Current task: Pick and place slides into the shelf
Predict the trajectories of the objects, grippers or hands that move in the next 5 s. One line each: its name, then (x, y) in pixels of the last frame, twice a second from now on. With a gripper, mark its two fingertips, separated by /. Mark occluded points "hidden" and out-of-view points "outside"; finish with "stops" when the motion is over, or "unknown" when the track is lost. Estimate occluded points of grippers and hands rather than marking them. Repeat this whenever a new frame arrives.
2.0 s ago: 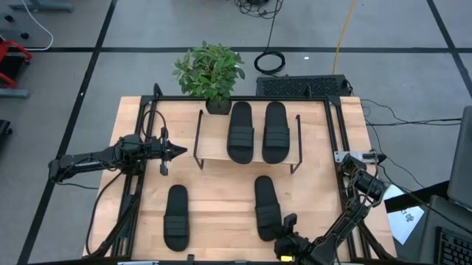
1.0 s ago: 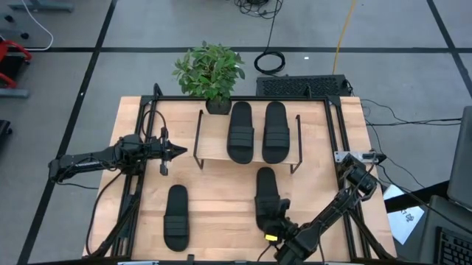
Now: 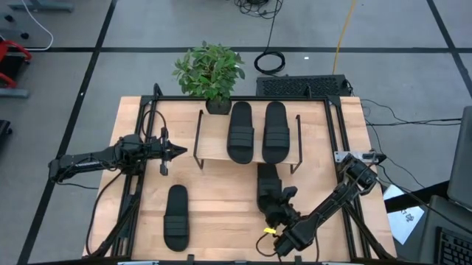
black slide sandal: (269, 185) (271, 175) (274, 168) (277, 168) (278, 167) (277, 165) stops
robot's right gripper: (268, 192)/(268, 192) (270, 181)/(270, 180) (270, 173)/(270, 173) (276, 173)/(276, 173) (274, 175)/(274, 175) (276, 171)/(276, 171) (274, 173)/(275, 171) (270, 176)/(272, 171) (268, 191)/(268, 189) (271, 200)/(271, 200) (274, 190)/(274, 190)

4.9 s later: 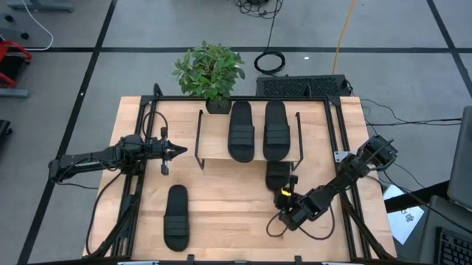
robot's left gripper: (187, 149)/(187, 150) (187, 149)/(187, 150) (187, 149)/(187, 150) (187, 149)/(187, 150) (187, 148)/(187, 149) (187, 148)/(187, 149) (187, 147)/(187, 149) (187, 147)/(187, 149) (187, 148)/(187, 149) (184, 157)/(183, 158) (181, 180)/(180, 181)
robot's right gripper: (273, 193)/(273, 193) (273, 188)/(273, 188) (267, 203)/(267, 202) (283, 210)/(283, 210) (288, 195)/(288, 195) (302, 177)/(302, 177) (299, 171)/(299, 171) (301, 175)/(301, 175) (302, 177)/(302, 177) (302, 169)/(302, 169) (301, 168)/(301, 168)

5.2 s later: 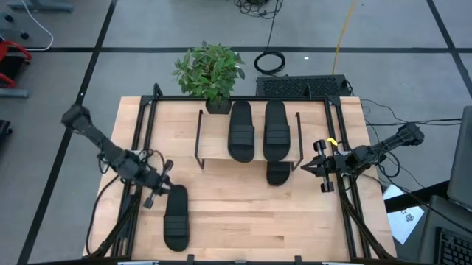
robot's left gripper: (182, 193)/(181, 194) (180, 201)/(179, 202) (174, 211)/(173, 212) (174, 229)/(174, 230) (179, 243)/(178, 244) (182, 245)/(182, 245) (181, 243)/(181, 243) (179, 238)/(179, 239) (177, 232)/(178, 245) (177, 220)/(178, 234) (178, 218)/(178, 231)

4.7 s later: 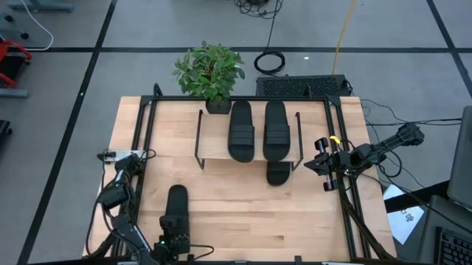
black slide sandal: (176, 218) (176, 218) (176, 218) (176, 216) (178, 223) (200, 213) (213, 194) (220, 178) (221, 172) (222, 165) (223, 163)
robot's left gripper: (178, 218)/(178, 231) (178, 217)/(178, 231) (180, 217)/(180, 227) (177, 223)/(177, 223) (179, 229)/(179, 229) (199, 224)/(199, 224) (217, 197)/(217, 197) (222, 180)/(222, 180) (222, 177)/(222, 177) (224, 171)/(224, 171) (223, 166)/(223, 166)

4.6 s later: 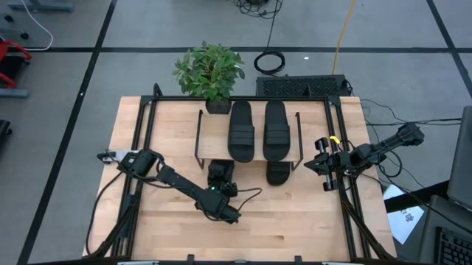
robot's left gripper: (223, 169)/(223, 169) (223, 167)/(223, 167) (224, 160)/(224, 160) (227, 160)/(227, 160) (227, 160)/(227, 162) (226, 159)/(227, 164) (226, 161)/(227, 169) (231, 166)/(232, 174) (219, 173)/(220, 180) (214, 178)/(214, 179) (217, 195)/(217, 195)

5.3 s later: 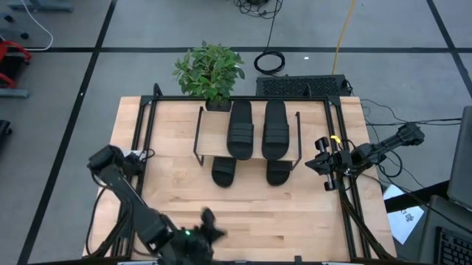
robot's left gripper: (227, 230)/(227, 230) (249, 227)/(249, 227) (211, 169)/(211, 169) (196, 170)/(196, 170) (187, 156)/(187, 156) (185, 140)/(185, 140) (190, 134)/(190, 134) (193, 138)/(193, 138) (197, 144)/(197, 144) stops
robot's right gripper: (306, 164)/(306, 164) (306, 164)/(306, 164) (307, 164)/(307, 164) (309, 169)/(309, 169) (299, 159)/(299, 159) (303, 139)/(303, 139) (315, 127)/(315, 127) (310, 141)/(310, 141) (308, 146)/(308, 146) stops

